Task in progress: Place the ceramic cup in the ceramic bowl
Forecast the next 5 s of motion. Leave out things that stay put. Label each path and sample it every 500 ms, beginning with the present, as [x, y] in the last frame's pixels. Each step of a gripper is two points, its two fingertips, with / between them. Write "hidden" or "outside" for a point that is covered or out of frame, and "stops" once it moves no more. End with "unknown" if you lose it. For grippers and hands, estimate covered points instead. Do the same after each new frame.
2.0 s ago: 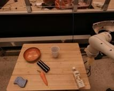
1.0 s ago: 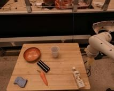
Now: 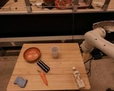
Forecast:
robot's right gripper: [83, 60]/[79, 48] [78, 57]/[75, 45] [75, 55]/[71, 43] [71, 54]/[67, 43] [68, 54]/[63, 44] [67, 55]/[61, 45] [65, 55]/[59, 47] [65, 56]/[57, 48] [64, 56]/[56, 49] [63, 57]/[56, 49] [63, 57]/[55, 50]

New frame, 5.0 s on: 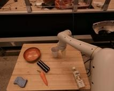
translucent white cup: [55, 52] [55, 52] [55, 52] [55, 52] [55, 52] [54, 50] [52, 48] [48, 48] [44, 48] [40, 48] [37, 49]
robot's right gripper: [63, 57]/[55, 50] [63, 57]/[55, 51] [62, 58]/[54, 51] [60, 57]/[55, 52] [58, 56]/[56, 54] [57, 53]/[56, 52] [54, 51]/[53, 51] [50, 51]/[50, 50] [46, 51]/[46, 50] [43, 51]/[43, 50] [41, 51]/[40, 51]

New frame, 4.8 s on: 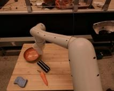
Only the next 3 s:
translucent white cup: [38, 49] [35, 49] [33, 49] [32, 49] [32, 50] [31, 50] [32, 51]
robot's right gripper: [41, 51]/[41, 51] [39, 52]/[38, 51] [37, 52]/[36, 52] [36, 52]/[35, 52] [35, 53]/[34, 52] [37, 54]/[31, 51] [38, 54]/[28, 50]

